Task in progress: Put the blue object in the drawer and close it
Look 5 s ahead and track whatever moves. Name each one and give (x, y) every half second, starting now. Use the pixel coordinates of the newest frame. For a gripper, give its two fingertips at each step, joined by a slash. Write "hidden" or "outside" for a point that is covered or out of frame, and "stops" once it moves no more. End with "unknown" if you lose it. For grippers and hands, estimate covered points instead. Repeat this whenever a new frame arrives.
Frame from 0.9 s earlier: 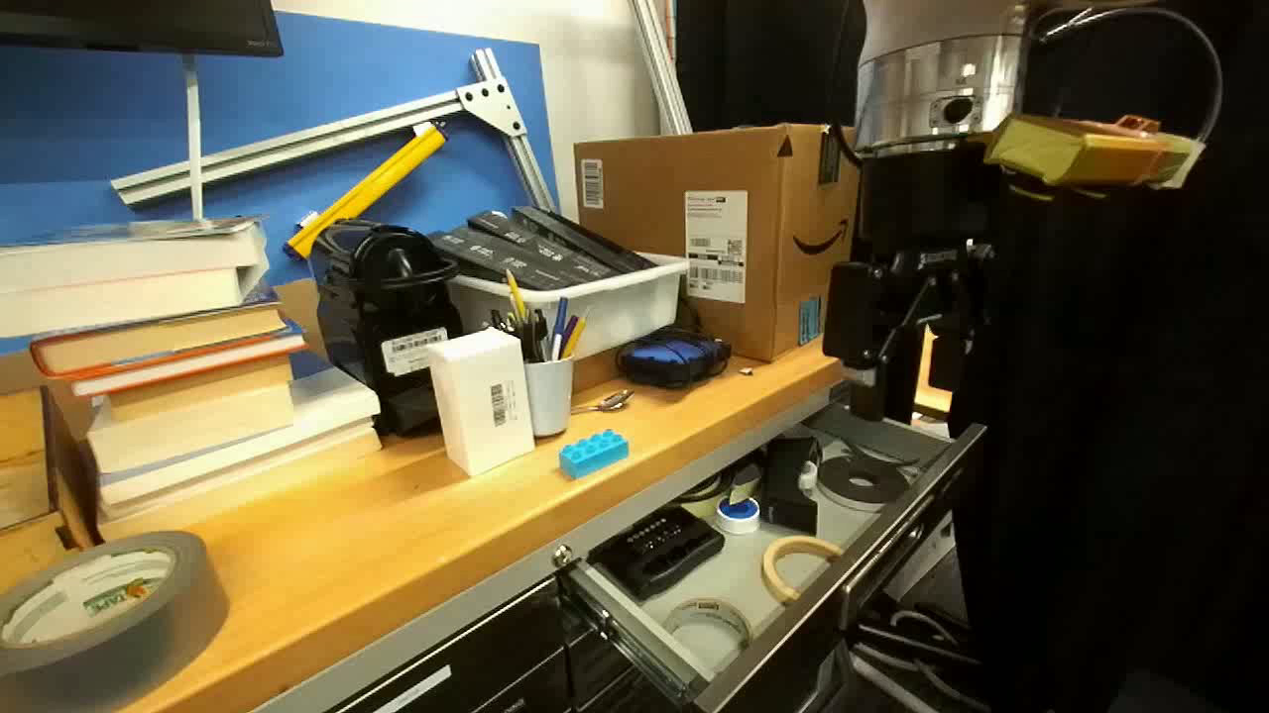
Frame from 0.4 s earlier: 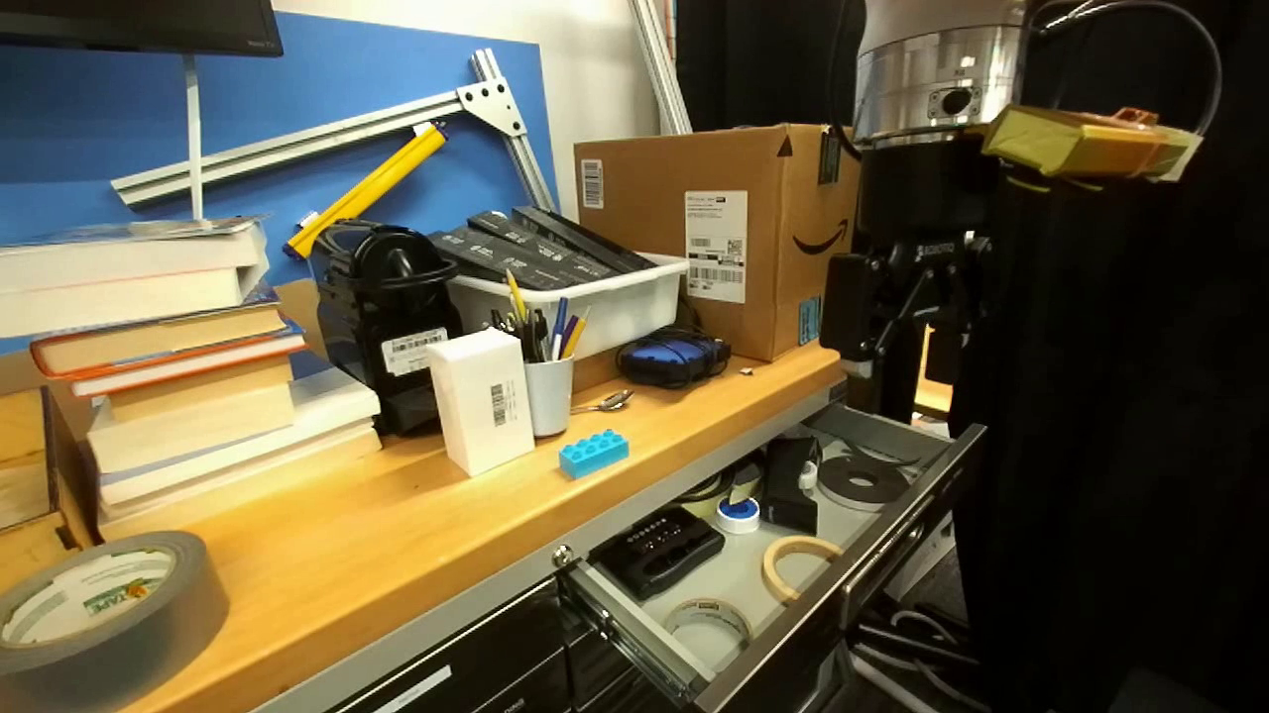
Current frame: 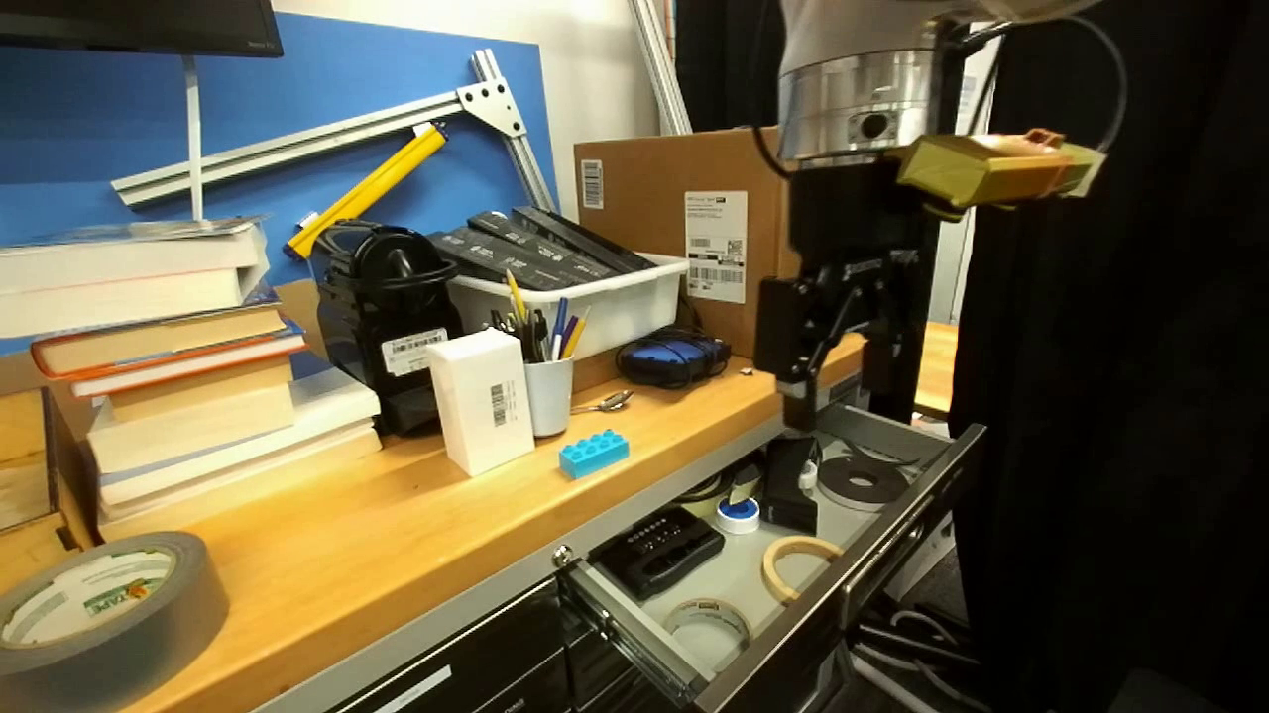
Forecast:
blue toy brick: (593, 454) (593, 454) (593, 454) (596, 454) (612, 449) (695, 465) (741, 523) (753, 590) (754, 594) (754, 594) (708, 565)
black-fronted metal drawer: (773, 551) (773, 551) (773, 551) (773, 551) (773, 551) (773, 551) (773, 551) (773, 551) (773, 551) (773, 551) (735, 549)
gripper: (875, 389)/(805, 425) (686, 431)/(616, 474) (629, 428)/(563, 463) (625, 429)/(562, 461) (630, 444)/(584, 468) (713, 455)/(666, 478) (772, 518)/(723, 540) (796, 527)/(728, 558) (914, 536)/(856, 578) (951, 610)/(899, 664) (866, 607)/(798, 644)

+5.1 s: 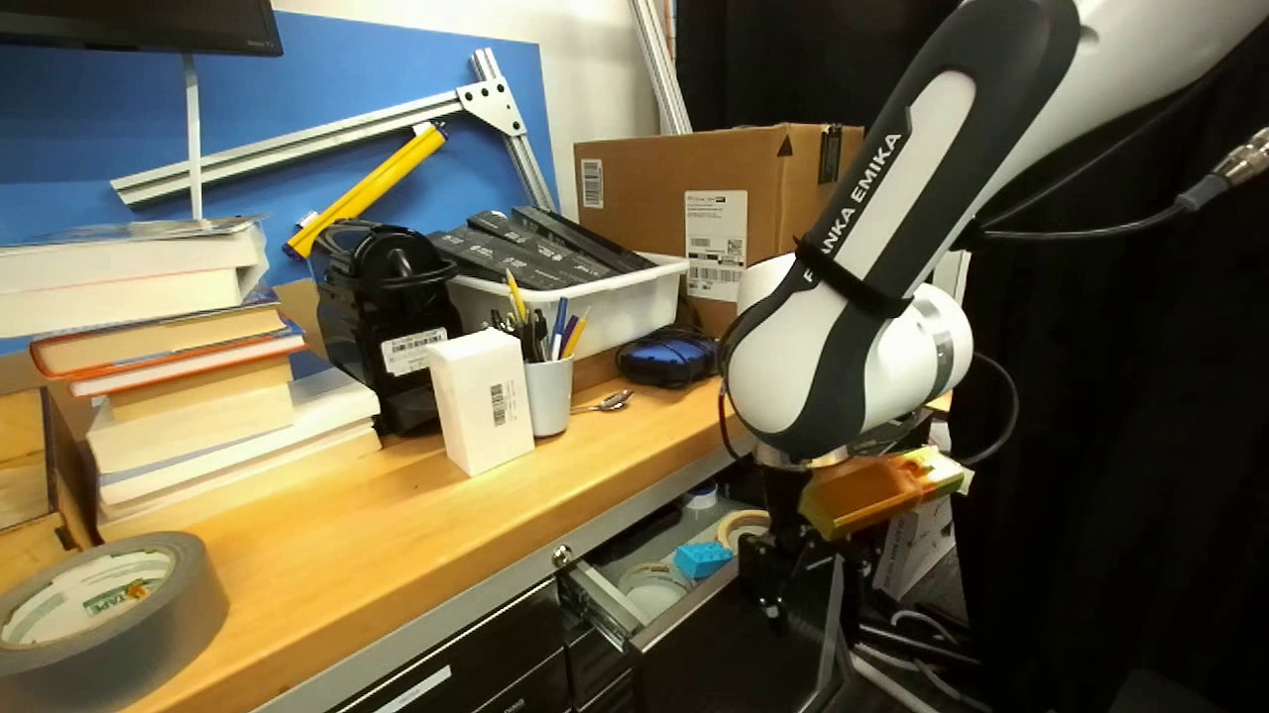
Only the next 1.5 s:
blue toy brick: (702, 560) (662, 533) hidden hidden
black-fronted metal drawer: (730, 549) (694, 545) (684, 541) (684, 541)
gripper: (852, 601)/(783, 635) (771, 550)/(703, 577) (775, 504)/(708, 527) (776, 522)/(702, 555)

